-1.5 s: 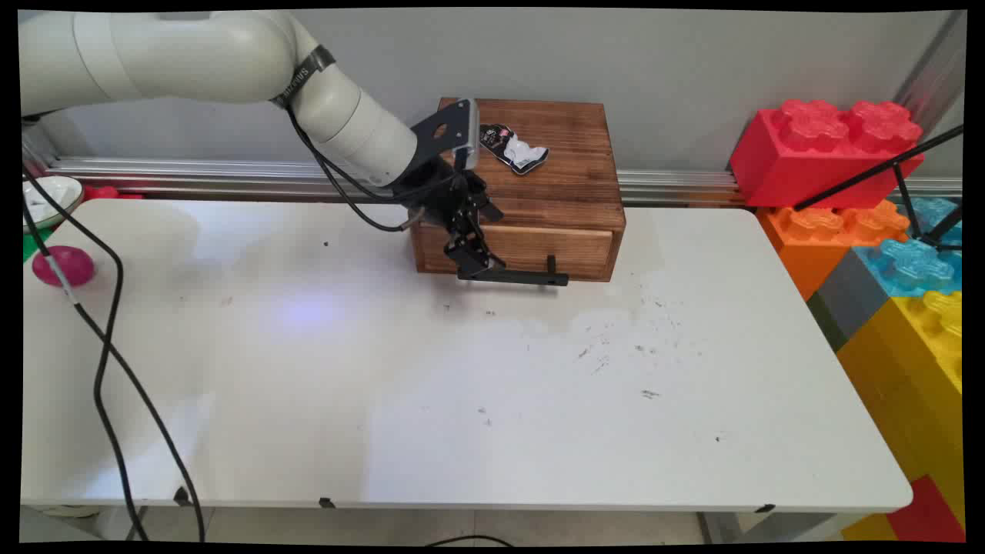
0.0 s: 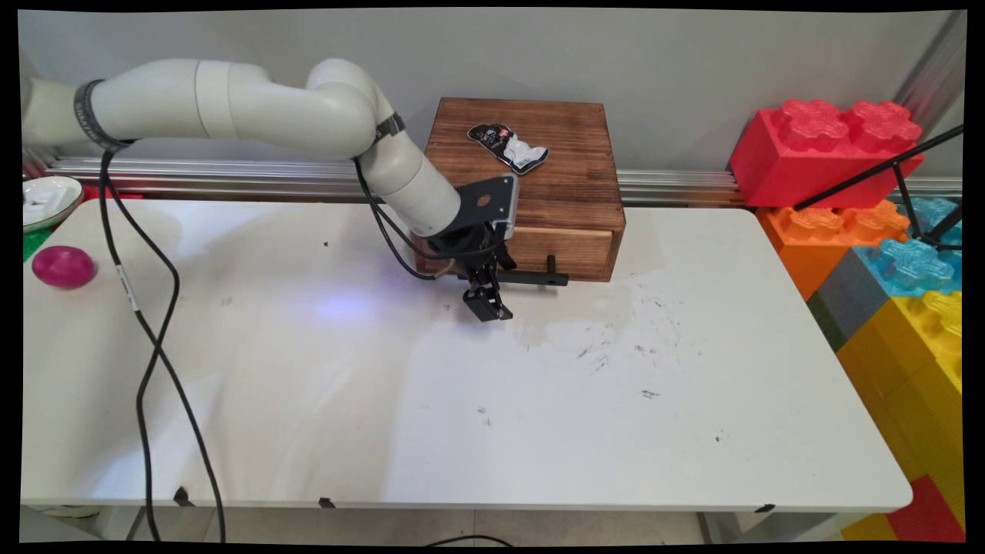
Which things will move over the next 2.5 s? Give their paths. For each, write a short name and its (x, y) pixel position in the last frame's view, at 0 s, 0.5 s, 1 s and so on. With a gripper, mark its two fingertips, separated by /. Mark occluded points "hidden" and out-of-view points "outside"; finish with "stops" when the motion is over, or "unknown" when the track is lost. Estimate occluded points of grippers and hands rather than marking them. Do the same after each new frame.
wooden drawer with black handle: (517, 251) (517, 252) (517, 257) (515, 266) (515, 278) (514, 290)
black robot gripper: (506, 317)/(512, 266) (512, 325)/(516, 272) (511, 335)/(515, 281) (504, 354)/(510, 299) (498, 380)/(505, 322) (492, 406)/(501, 345)

